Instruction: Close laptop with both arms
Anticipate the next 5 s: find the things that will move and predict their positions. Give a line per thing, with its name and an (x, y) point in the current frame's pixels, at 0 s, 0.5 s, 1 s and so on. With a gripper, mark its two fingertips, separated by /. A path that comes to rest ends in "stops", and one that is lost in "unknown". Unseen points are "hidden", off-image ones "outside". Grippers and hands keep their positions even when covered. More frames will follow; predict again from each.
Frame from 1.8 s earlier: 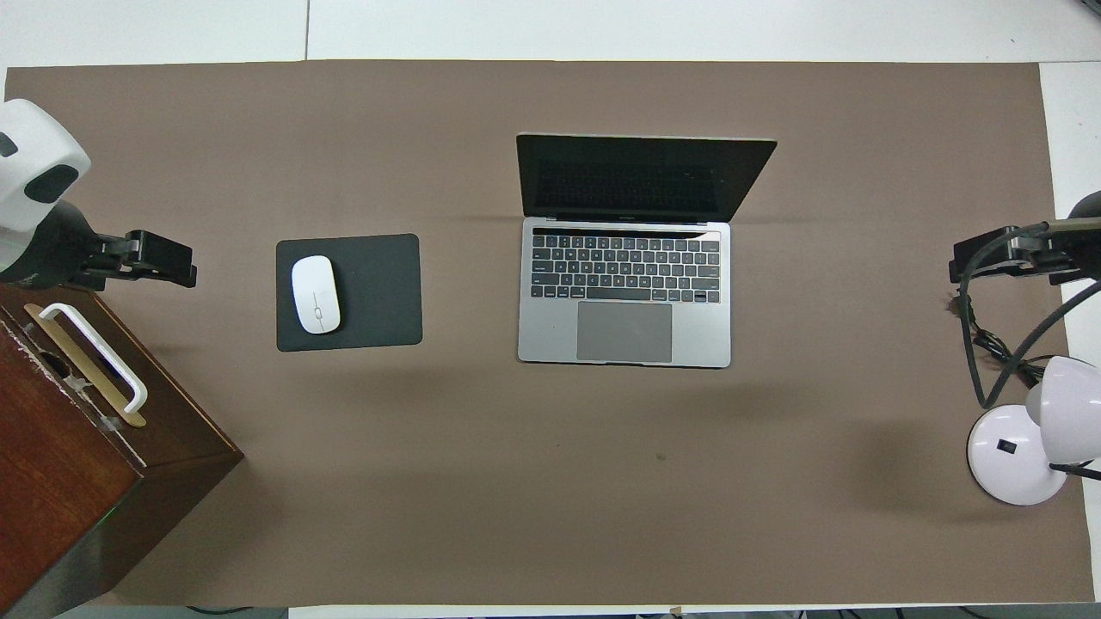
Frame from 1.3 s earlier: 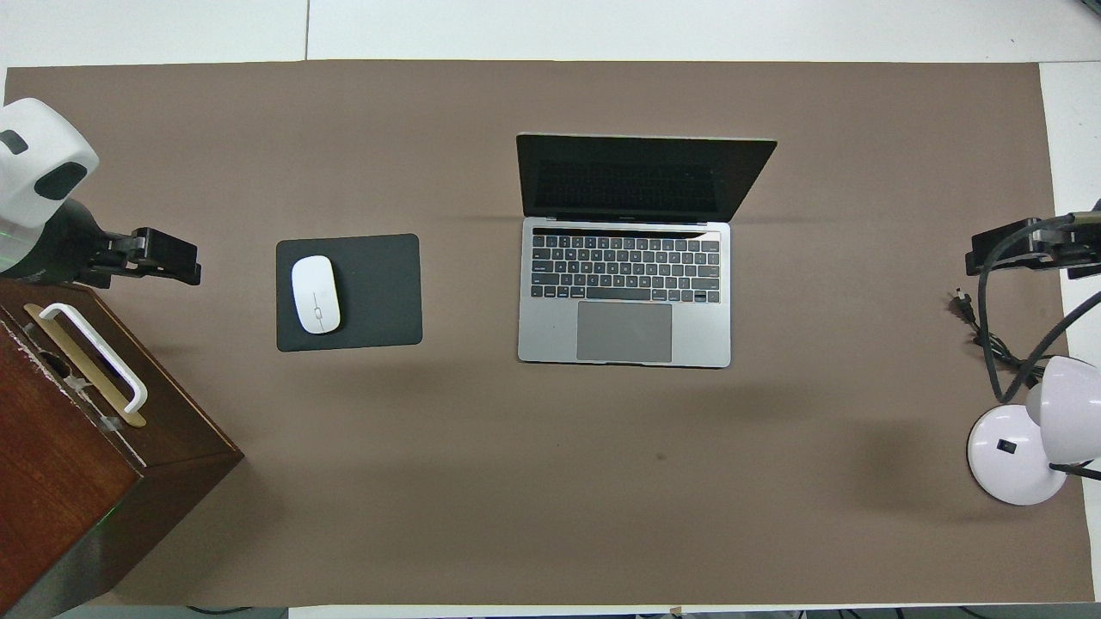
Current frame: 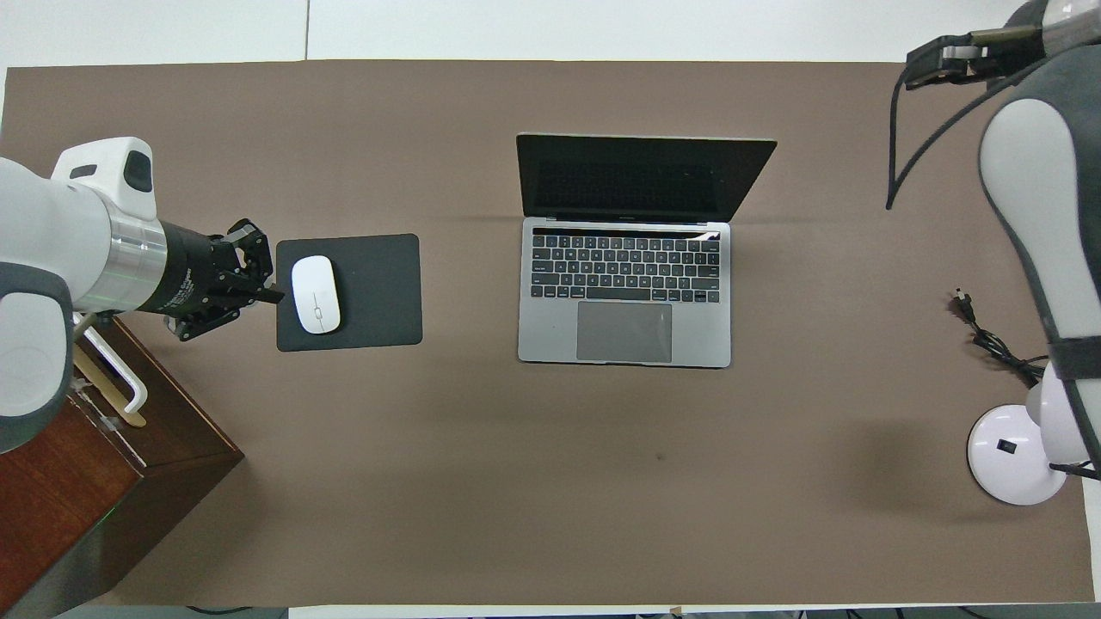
silver laptop: (633, 248) (633, 248) (633, 248) (633, 248) (633, 248) (633, 248) (633, 251) (632, 258) (630, 269) (628, 282) (628, 287)
robot's left gripper: (274, 290)/(273, 290) (347, 296)/(347, 297) (413, 294)/(414, 295) (484, 319)/(485, 320) (513, 324)/(513, 325) (531, 327)/(532, 328) stops
robot's right gripper: (988, 74)/(911, 75) (883, 42)/(848, 41) (779, 43)/(779, 43) (726, 40)/(725, 40) (684, 51)/(683, 51) (650, 93)/(650, 93) (647, 133)/(646, 133) (647, 154)/(647, 154) (644, 177)/(644, 177) (652, 205)/(652, 205) (649, 231)/(649, 231)

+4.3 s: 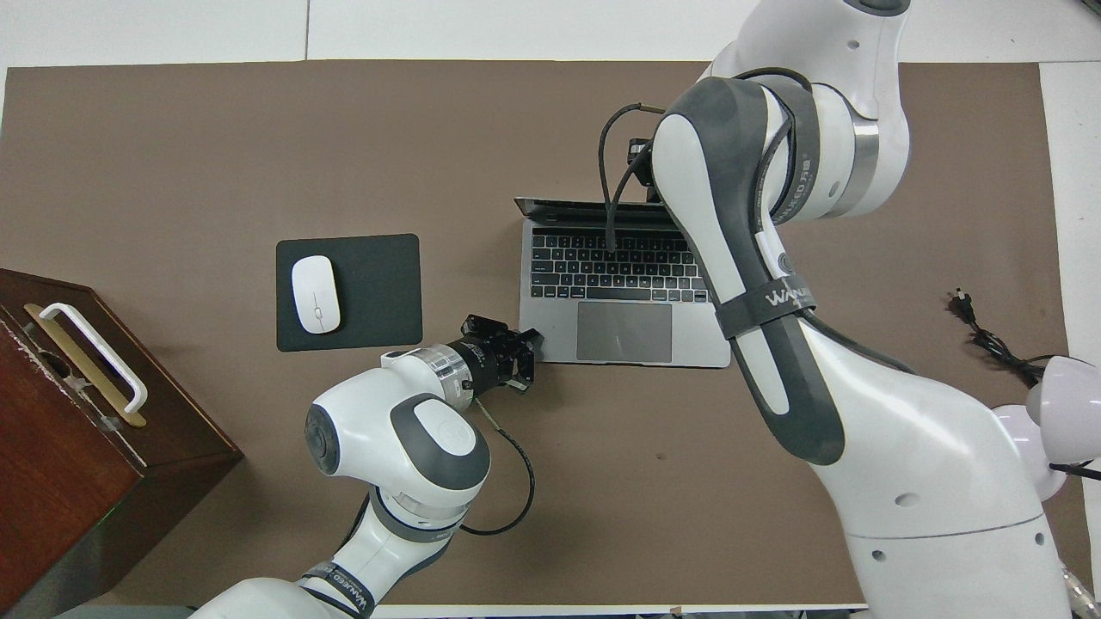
robot's right gripper: (653, 196)/(652, 196) (651, 221)/(651, 221) (651, 249)/(650, 249) (649, 257)/(648, 257) (648, 256)/(647, 256) (644, 257)/(643, 257) (641, 258)/(641, 258) (638, 260)/(637, 260) stops

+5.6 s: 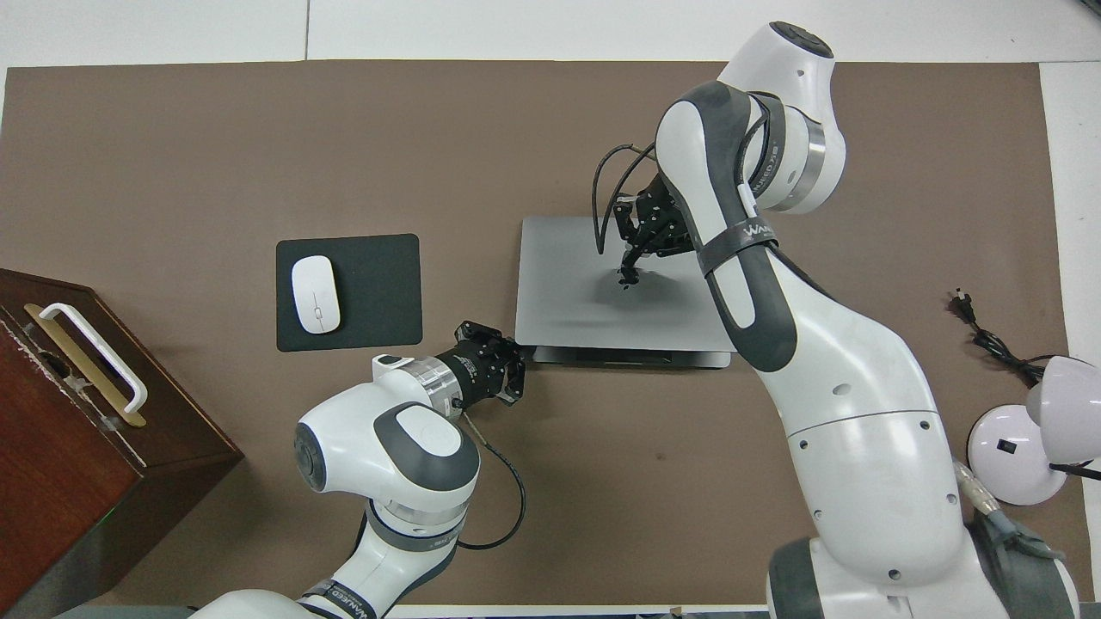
robot's left gripper: (524, 338)/(525, 338) (524, 338)/(525, 338) (524, 338)/(525, 338) (524, 338)/(525, 338) (524, 338)/(525, 338) (524, 338)/(525, 338) (524, 337)/(524, 338) (507, 330)/(507, 330) (492, 321)/(492, 322) (463, 280)/(464, 280) (437, 234)/(438, 235)
robot's right gripper: (627, 260)/(627, 260) (623, 263)/(623, 262) (622, 264)/(622, 264) (619, 263)/(618, 262) (619, 263)/(618, 262) (619, 262)/(618, 262) (618, 251)/(618, 251) (673, 233)/(672, 233) (774, 218)/(774, 218) (922, 212)/(922, 212) (1036, 238)/(1025, 238)

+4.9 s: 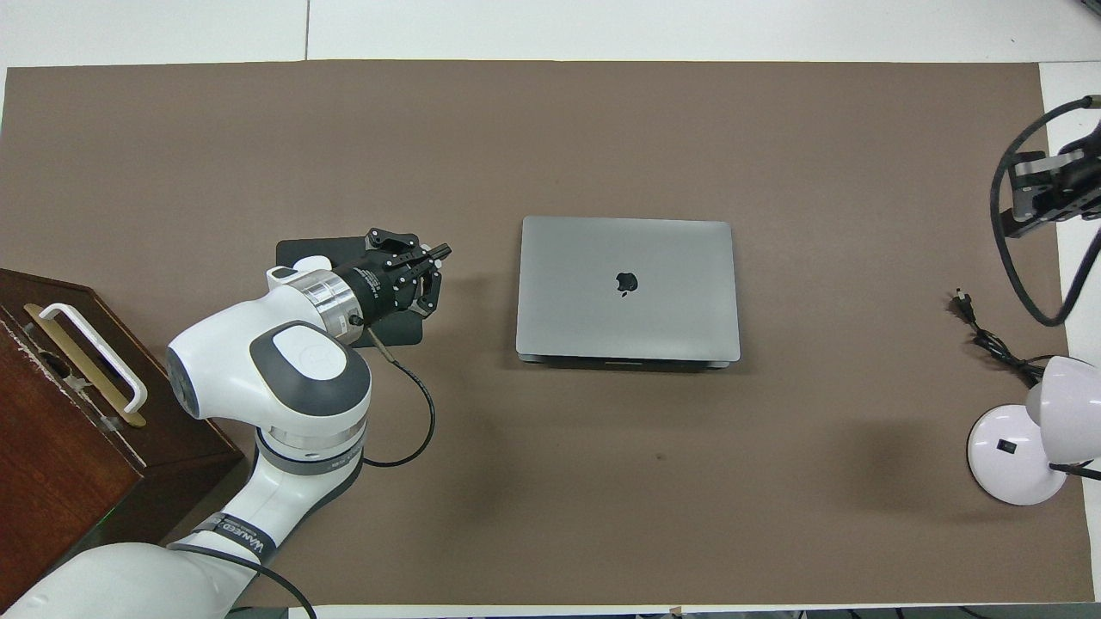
robot's left gripper: (442, 245)/(442, 245) (414, 213)/(415, 214) (381, 234)/(380, 235) (286, 262)/(276, 273) (206, 298)/(176, 312) (213, 294)/(130, 326) (223, 300)/(141, 330) (196, 271)/(107, 298) (209, 270)/(122, 295) stops
robot's right gripper: (1011, 226)/(1009, 226) (1093, 280)/(1034, 280) outside/(1014, 311) (1084, 304)/(974, 306) (1063, 309)/(955, 312) (1075, 303)/(976, 299) outside/(1044, 290) outside/(1043, 291) outside/(1036, 291) stops

